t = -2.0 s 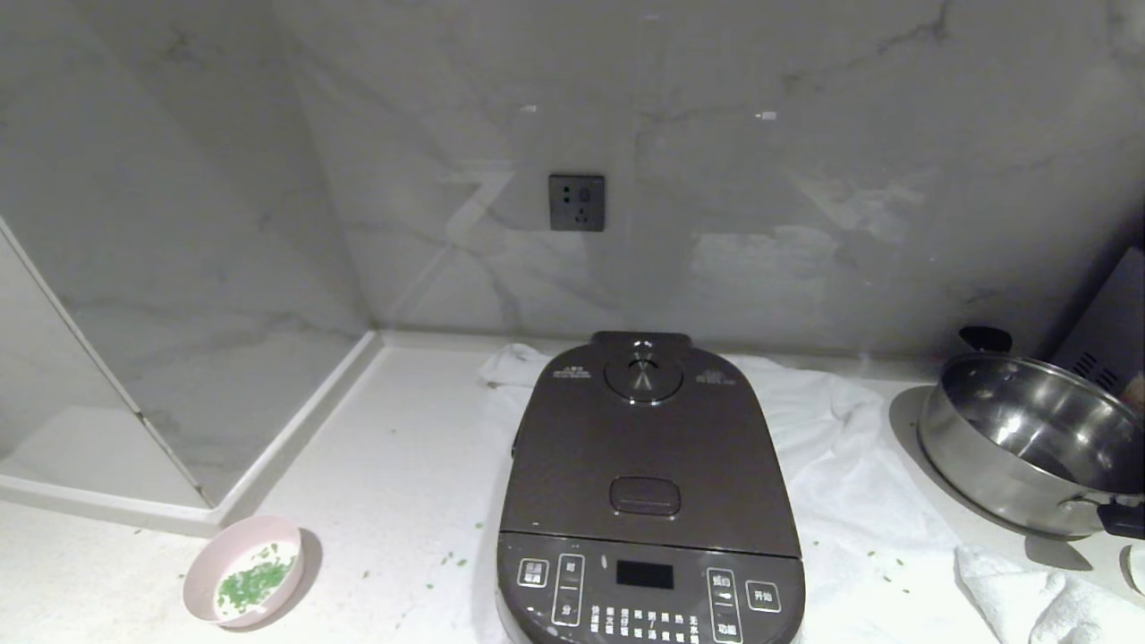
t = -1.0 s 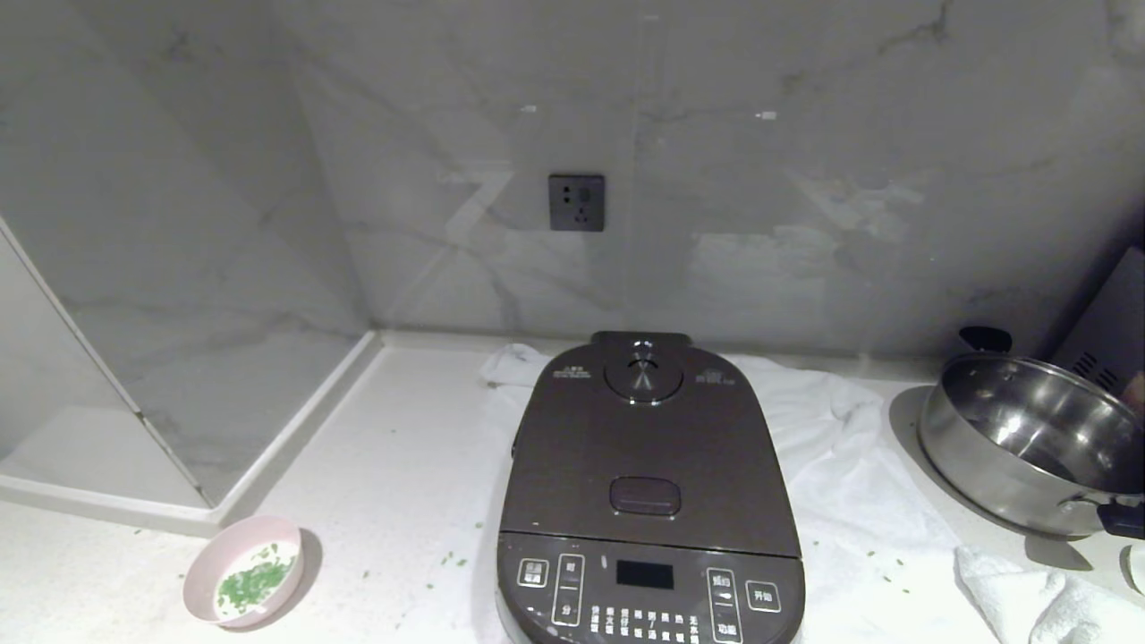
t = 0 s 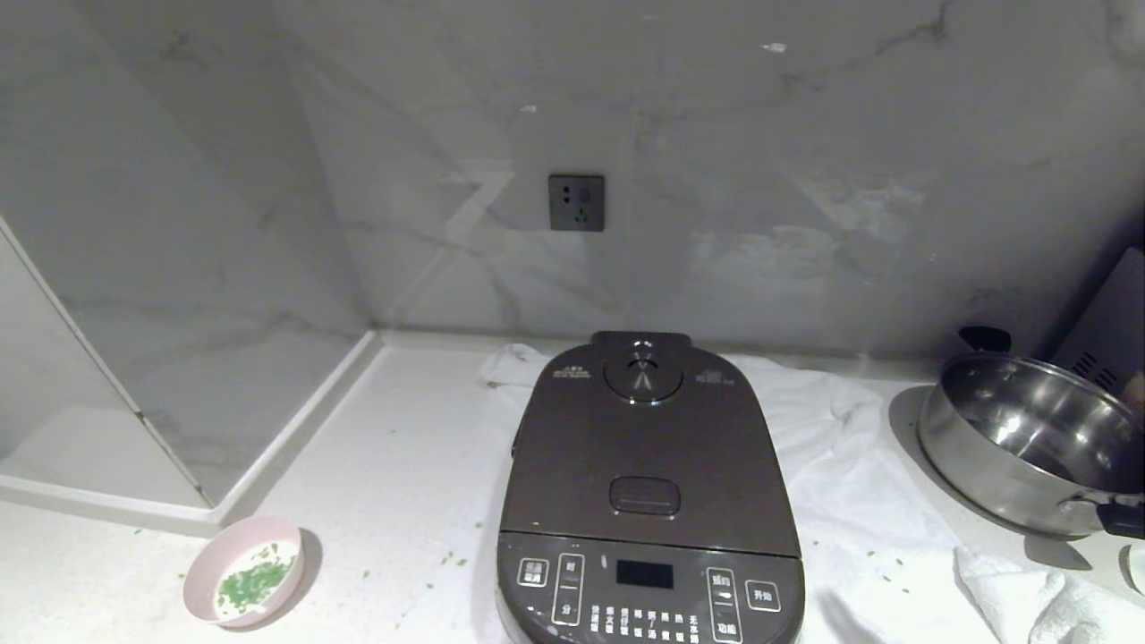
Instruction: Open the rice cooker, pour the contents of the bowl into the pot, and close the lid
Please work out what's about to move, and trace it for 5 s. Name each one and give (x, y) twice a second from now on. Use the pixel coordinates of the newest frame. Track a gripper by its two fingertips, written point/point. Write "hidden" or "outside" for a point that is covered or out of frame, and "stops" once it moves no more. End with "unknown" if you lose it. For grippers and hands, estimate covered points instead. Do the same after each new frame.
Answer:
rice cooker lid: (646, 445) (646, 445) (646, 445) (646, 445) (646, 445) (646, 445) (646, 445) (646, 445) (646, 445) (648, 410) (657, 276)
robot's right gripper: outside (898, 393)/(899, 393) (760, 461)/(761, 460) (728, 512)/(729, 511) (675, 463)/(676, 463) (639, 469)/(640, 469) (625, 487)/(626, 486) (627, 511)/(628, 511) (633, 504)/(635, 504) (632, 468)/(633, 467) (657, 363)/(659, 362)

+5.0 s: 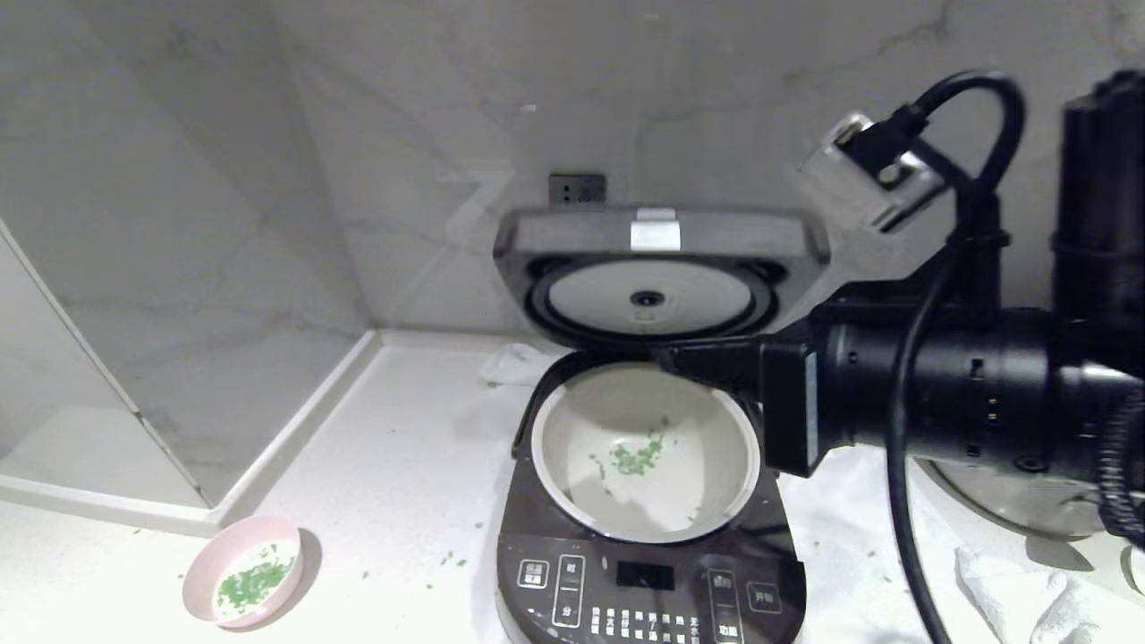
robot's right gripper: (657, 363)/(659, 362) (822, 285)/(824, 284) (1109, 255)/(1111, 254) outside outside outside outside outside outside outside outside

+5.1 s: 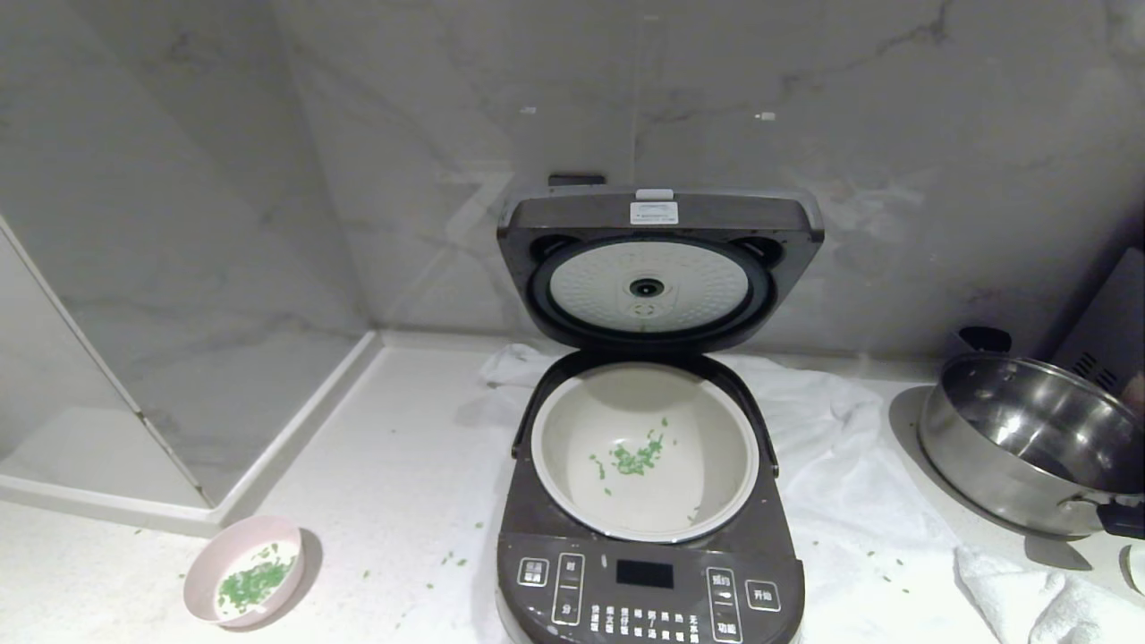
rice cooker lid: (657, 267) (657, 267) (644, 248) (632, 221) (628, 208) (701, 209) (877, 220) (1063, 258) (1111, 292) (1111, 318) (1114, 339)
chrome faucet handle: hidden hidden hidden hidden hidden hidden (52, 434) (251, 360) (312, 351) (293, 367) (267, 378)

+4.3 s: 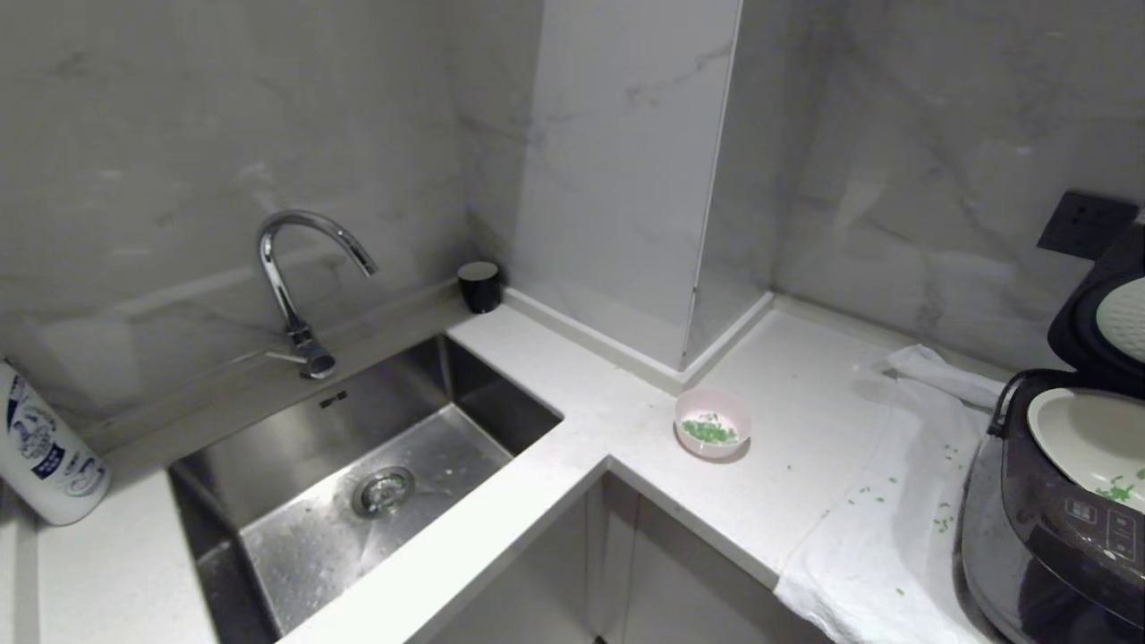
rice cooker lid: (1109, 308) (1113, 329) (1116, 351) (1118, 365) stops
chrome faucet handle: (306, 361) (279, 373) (252, 384) (234, 392) stops
robot's left gripper: outside outside outside outside (1, 467)/(6, 466) (158, 411)/(162, 410) (203, 403)/(206, 402) (175, 405)/(200, 392) (179, 402)/(234, 372) (176, 404)/(241, 369) (176, 404)/(225, 376)

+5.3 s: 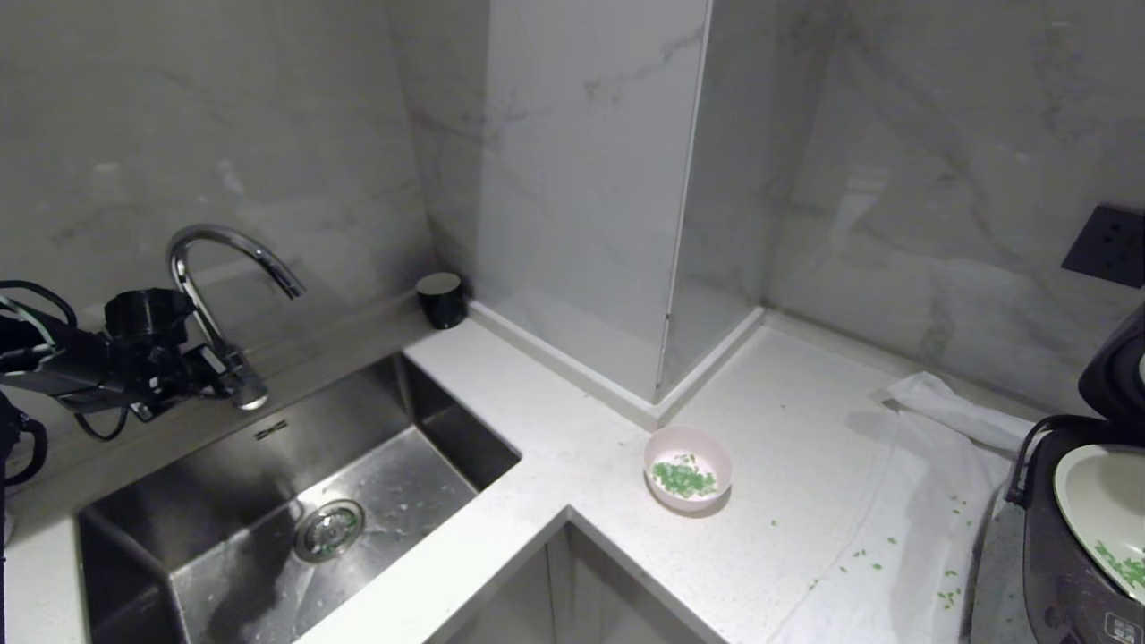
robot's left gripper: (184, 392)/(196, 385) (183, 393)/(189, 389) (185, 397)/(191, 393) (185, 396)/(191, 392) (187, 398)/(193, 394) (186, 396)/(192, 393) (188, 394)/(194, 390) (187, 393)/(193, 389) (169, 404)/(212, 379) (152, 393)/(215, 357) (172, 419)/(248, 378)

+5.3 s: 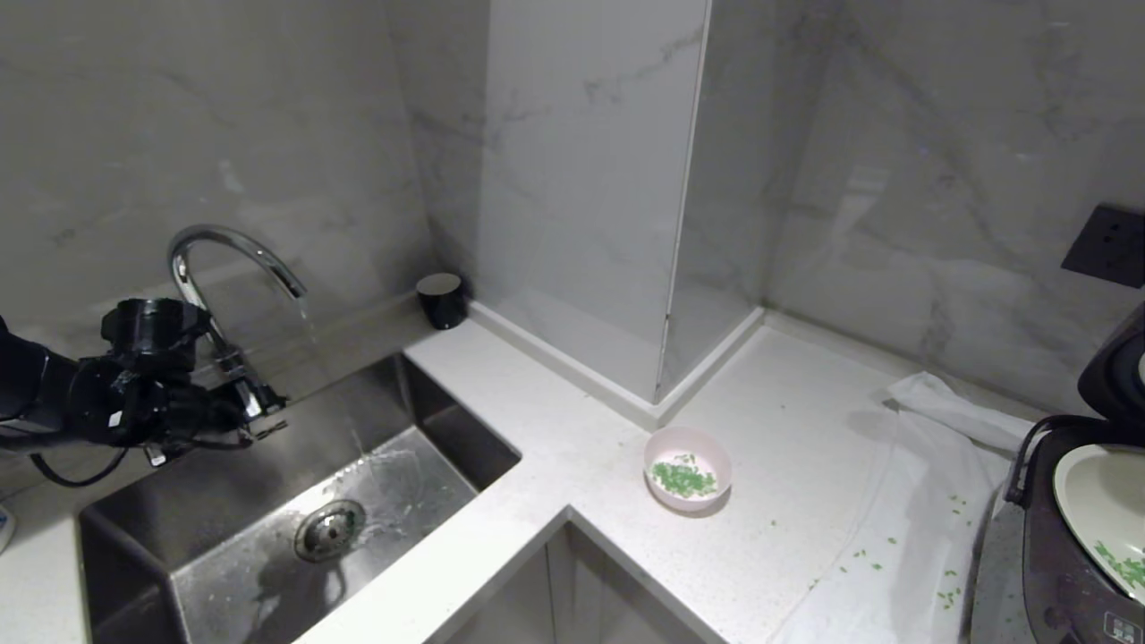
robot's left gripper: (197, 445)/(279, 405) (203, 481)/(295, 459) (134, 455)/(245, 456) (11, 497)/(146, 539) (26, 386)/(159, 428) (312, 251)/(404, 267) (505, 240)/(579, 240) (573, 355)/(641, 354) (587, 416)/(657, 418) (603, 452)/(674, 460) (596, 462)/(666, 473)

